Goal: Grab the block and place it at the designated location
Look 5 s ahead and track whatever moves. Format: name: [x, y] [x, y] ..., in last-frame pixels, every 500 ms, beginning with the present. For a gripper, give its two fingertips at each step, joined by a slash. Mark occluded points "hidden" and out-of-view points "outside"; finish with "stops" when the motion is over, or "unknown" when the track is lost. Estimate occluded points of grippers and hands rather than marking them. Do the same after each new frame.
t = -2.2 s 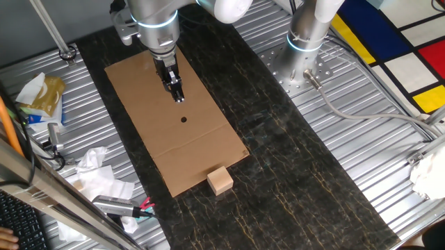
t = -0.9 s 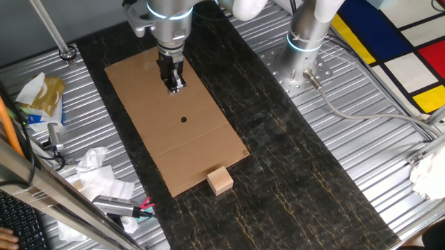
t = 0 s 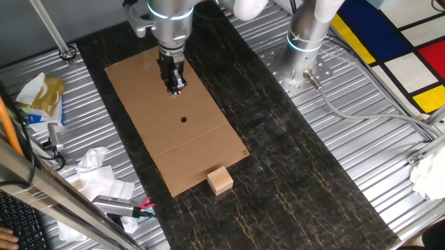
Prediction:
gripper: [172, 95]/[171, 93] [173, 99]/[168, 90] [171, 101]/[166, 92] [173, 105]/[168, 96] [174, 109]/[170, 100] [175, 111]/[170, 102] [174, 113]/[170, 104] [175, 117]/[170, 108] [179, 123]/[174, 114] [178, 124]/[173, 114] [179, 127]/[175, 117]

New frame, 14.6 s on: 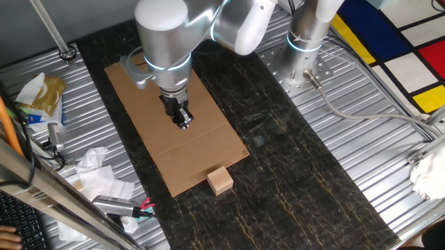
gripper: [180, 127]/[177, 123] [179, 127]/[176, 123] [179, 128]/[176, 123] [182, 128]/[175, 119] [187, 132]/[174, 116] [192, 139]/[178, 120] [194, 145]/[181, 126] [195, 147]/[182, 128] [196, 147]/[183, 128] [198, 149]/[185, 130] [200, 153]/[188, 134]

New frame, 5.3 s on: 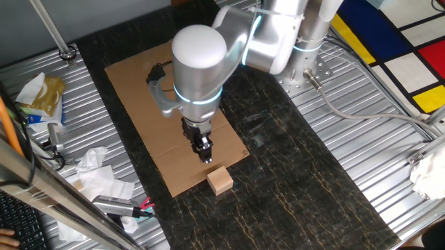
gripper: [203, 160]/[191, 139] [206, 166]/[194, 144] [207, 172]/[196, 150] [209, 176]/[198, 154] [211, 182]/[201, 159] [210, 181]/[203, 163] [211, 183]/[204, 166] [213, 185]/[204, 164] [216, 186]/[206, 163] stops

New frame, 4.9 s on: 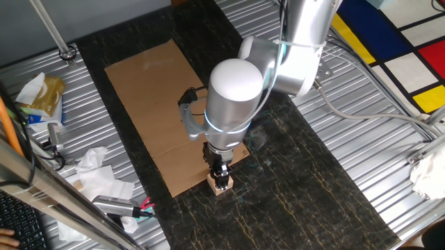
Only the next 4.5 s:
gripper: [218, 185]/[209, 163] [218, 186]/[209, 164] [218, 186]/[209, 164] [218, 187]/[208, 164] [218, 186]/[208, 164] [217, 186]/[208, 164] [217, 186]/[208, 163] [213, 186]/[204, 163] [210, 187]/[201, 164] [208, 188]/[199, 165]

